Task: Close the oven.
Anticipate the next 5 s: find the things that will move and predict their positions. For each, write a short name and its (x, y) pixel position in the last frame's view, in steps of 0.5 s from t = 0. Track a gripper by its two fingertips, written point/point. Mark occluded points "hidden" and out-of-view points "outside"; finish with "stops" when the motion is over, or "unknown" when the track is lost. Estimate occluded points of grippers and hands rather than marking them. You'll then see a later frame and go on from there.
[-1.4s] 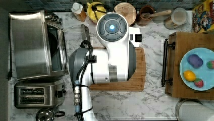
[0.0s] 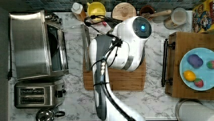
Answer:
white robot arm gripper: (115, 47)/(115, 44) (109, 49)/(109, 46) (104, 51)/(103, 48) (98, 51)/(98, 48) (92, 52)/(91, 50) (90, 50)/(90, 48) (88, 49)/(87, 47) (86, 50)/(85, 48) (85, 50)/(85, 48) (85, 50)/(85, 48) (80, 48)/(80, 46)

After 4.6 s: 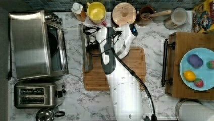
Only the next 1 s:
glass toaster oven door: (77, 48) (75, 48) (69, 47)
white robot arm gripper: (85, 50)/(85, 47) (79, 48)/(79, 46) (67, 46)/(67, 44)

